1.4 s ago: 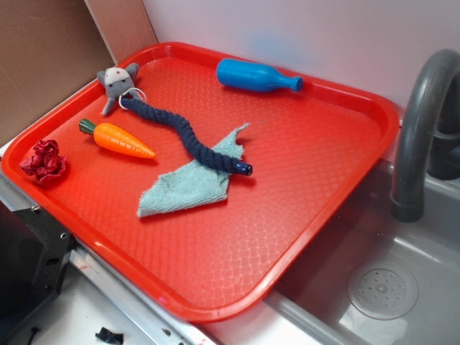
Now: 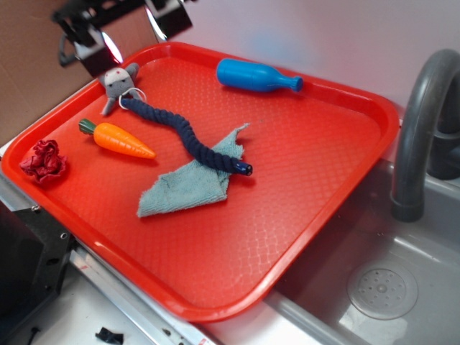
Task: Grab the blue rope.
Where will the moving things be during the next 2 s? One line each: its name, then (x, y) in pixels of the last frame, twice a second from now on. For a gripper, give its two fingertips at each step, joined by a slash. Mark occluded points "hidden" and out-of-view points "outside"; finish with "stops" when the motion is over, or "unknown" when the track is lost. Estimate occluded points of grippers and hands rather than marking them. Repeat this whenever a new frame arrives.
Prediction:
robot's right gripper: (116, 60)/(172, 30) (160, 108)/(207, 78) (178, 138)/(222, 114) (188, 138)/(216, 123) (185, 119)/(206, 113)

